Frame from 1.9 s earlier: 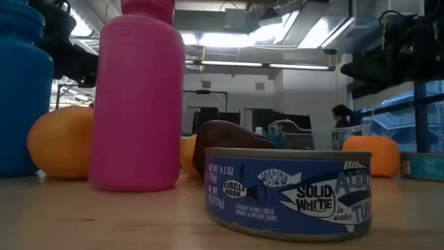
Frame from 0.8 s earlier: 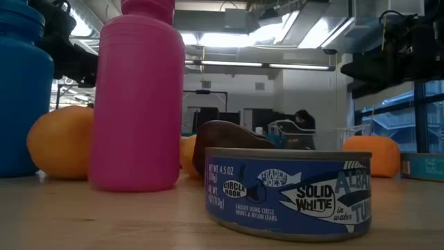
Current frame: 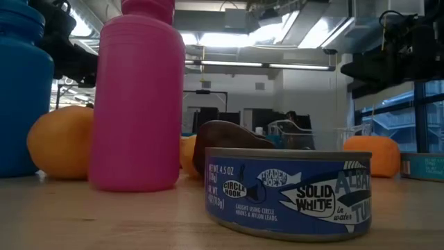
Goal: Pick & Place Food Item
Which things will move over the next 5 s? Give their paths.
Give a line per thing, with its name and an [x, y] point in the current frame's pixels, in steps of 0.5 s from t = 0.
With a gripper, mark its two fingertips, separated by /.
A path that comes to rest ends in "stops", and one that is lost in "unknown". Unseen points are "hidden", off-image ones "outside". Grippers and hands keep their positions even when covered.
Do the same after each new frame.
robot's left gripper: [107, 77]/[107, 77] [107, 77]/[107, 77] [110, 66]/[110, 66] [115, 17]/[115, 17] [126, 43]/[126, 42] [132, 44]/[132, 40] [138, 40]/[138, 36] [152, 32]/[149, 24] [156, 23]/[150, 13] [152, 17]/[144, 6] [149, 14]/[141, 2]
robot's right gripper: [342, 69]/[340, 70] [342, 66]/[340, 70] [338, 71]/[338, 75] [338, 74]/[339, 77] [337, 40]/[335, 43] [310, 8]/[302, 22] [331, 54]/[318, 68] [363, 111]/[345, 114] [369, 119]/[350, 124] [373, 133]/[356, 136] [364, 148]/[350, 149]

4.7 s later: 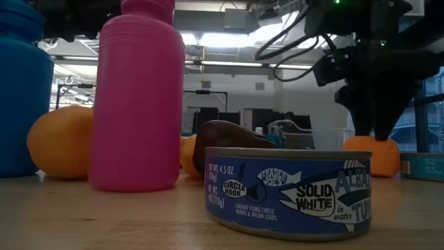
orange toy fruit: [371, 156] [364, 156] [357, 157] [350, 157] [340, 130] [315, 77] [276, 25] [231, 14] [210, 9] [207, 4] [207, 5]
robot's left gripper: [150, 15]/[141, 3] [149, 14]/[141, 2] [149, 14]/[141, 2] [149, 14]/[141, 2] [149, 12]/[140, 1] outside [145, 18]/[144, 10] [149, 24]/outside [182, 13]/outside [203, 21]/outside [204, 16]/outside
robot's right gripper: [377, 143]/[361, 144] [364, 151]/[350, 153] [361, 156]/[346, 158] [361, 156]/[348, 157] [342, 122]/[329, 123] [316, 70]/[309, 69] [281, 5]/[281, 11] [236, 22]/[237, 25] outside [214, 1]/outside outside

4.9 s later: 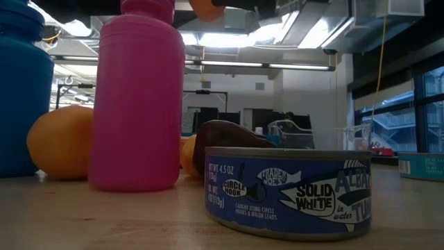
orange toy fruit: [207, 3] [210, 10] [214, 16] [215, 17] [212, 12] [198, 0] hidden hidden hidden hidden hidden
robot's left gripper: [204, 16]/outside [217, 18]/outside [228, 25]/outside [225, 23]/[231, 2] [223, 16]/outside outside [171, 8]/[177, 1] [151, 36]/[160, 37] [154, 57]/[162, 58] [163, 80]/[172, 79] [192, 70]/[199, 68]
robot's right gripper: outside [215, 9]/[218, 2] [216, 16]/[218, 8] [216, 15]/[218, 7] [217, 7]/outside outside [242, 18]/[247, 13] [242, 34]/[245, 37] [263, 40]/[268, 50] [278, 52]/[283, 66] [279, 44]/[281, 60]

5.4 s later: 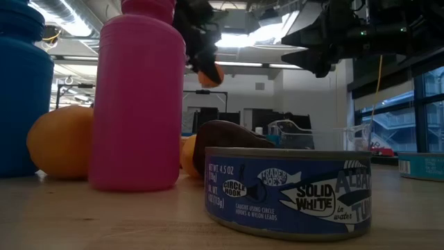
orange toy fruit: [211, 75] [214, 88] [216, 102] [219, 112] hidden hidden hidden hidden hidden hidden hidden
robot's left gripper: [211, 83]/[216, 84] [218, 111]/[221, 111] [217, 121]/[218, 121] [207, 116]/[207, 118] [177, 80]/[179, 81] [166, 110]/[169, 111] [163, 107]/[167, 106] [158, 103]/[163, 102] [153, 115]/[159, 115] [153, 127]/[158, 128] [152, 143]/[158, 143]
robot's right gripper: [280, 42]/[280, 59] [279, 55]/[285, 68] [279, 57]/[286, 70] [279, 61]/[286, 74] [279, 62]/[286, 74] [280, 65]/[287, 77] [282, 72]/[288, 82] [282, 66]/[289, 78] stops

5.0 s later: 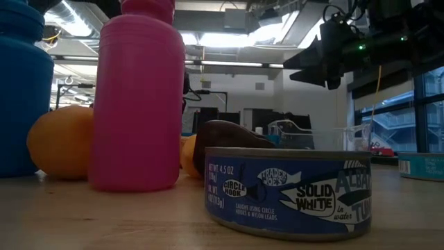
robot's left gripper: [152, 143]/[158, 143] [153, 143]/[158, 143] [157, 133]/[164, 133] [159, 111]/[165, 109] [180, 42]/[181, 29] [178, 24]/[173, 7] [183, 23]/[175, 8] [171, 33]/[163, 12] [158, 54]/[152, 39] [151, 70]/[147, 60] [149, 67]/[141, 54]
robot's right gripper: [282, 66]/[289, 78] [282, 66]/[289, 78] [282, 67]/[289, 78] [282, 68]/[289, 79] [281, 57]/[288, 70] [281, 52]/[288, 68] [281, 47]/[288, 66] [280, 50]/[287, 68] [276, 60]/[284, 76] stops

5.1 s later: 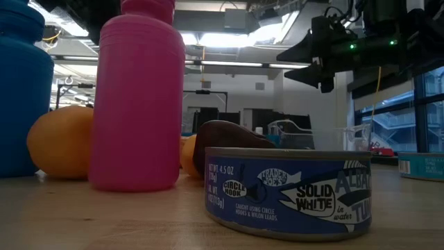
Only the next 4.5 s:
pink plastic bottle: hidden hidden hidden hidden hidden hidden [184, 69] [199, 72] [208, 66] [212, 59]
robot's left gripper: [149, 66]/[141, 53] [144, 74]/[137, 65] [151, 90]/[144, 85] [153, 83]/[149, 79] [158, 76]/[154, 72] [168, 39]/[165, 34] [184, 45]/[182, 40] [204, 43]/[201, 38] [212, 36]/[209, 31] [218, 24]/[215, 18]
robot's right gripper: [276, 59]/[283, 76] [276, 60]/[283, 76] [276, 61]/[283, 77] [276, 62]/[284, 78] [276, 63]/[284, 78] [275, 59]/[280, 75] [260, 49]/[263, 62] [223, 44]/[226, 55] [205, 29]/[208, 42] [197, 28]/[201, 42]

